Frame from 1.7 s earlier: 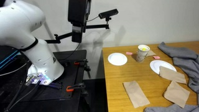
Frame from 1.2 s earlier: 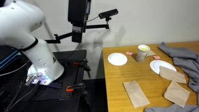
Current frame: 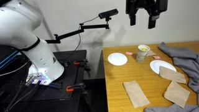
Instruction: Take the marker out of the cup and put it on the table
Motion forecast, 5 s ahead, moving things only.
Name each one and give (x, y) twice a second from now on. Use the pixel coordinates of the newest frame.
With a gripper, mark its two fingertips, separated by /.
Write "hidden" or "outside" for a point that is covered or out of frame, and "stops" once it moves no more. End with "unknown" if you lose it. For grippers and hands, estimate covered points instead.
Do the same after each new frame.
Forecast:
gripper: (152, 27)/(134, 25) (162, 21)/(143, 20) (158, 18)/(141, 18) (149, 24)/(136, 23) (142, 31)/(131, 29) (140, 37)/(130, 35) (141, 38)/(131, 35) (143, 42)/(133, 38) (144, 42)/(138, 40) (144, 43)/(140, 42) (144, 44)/(140, 43)

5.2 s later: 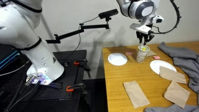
yellow marker: (142, 55) (142, 55) (142, 55) (142, 55) (142, 55) (142, 55) (142, 55) (142, 55) (143, 55) (145, 52) (149, 45)
gripper: (144, 45)/(141, 43) (145, 46)/(141, 44) (145, 47)/(141, 46) (146, 48)/(142, 46) (146, 49)/(142, 47) (146, 50)/(142, 48) (145, 50)/(142, 49) (145, 51)/(143, 50) (145, 51)/(143, 50) (147, 48)/(145, 47) (151, 41)/(148, 41)

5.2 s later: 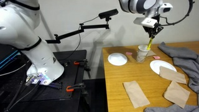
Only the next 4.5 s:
yellow marker: (150, 43) (152, 38) (145, 43) (133, 52) (123, 61) (120, 67) (121, 69) (121, 70) (122, 71) (122, 72)
gripper: (153, 38)/(151, 37) (157, 29)/(154, 29) (149, 36)/(146, 35) (137, 47)/(135, 45) (127, 58)/(126, 56) (125, 66)/(125, 64) (125, 68)/(125, 66) (129, 70)/(128, 63) (135, 65)/(133, 57) (139, 56)/(136, 47)

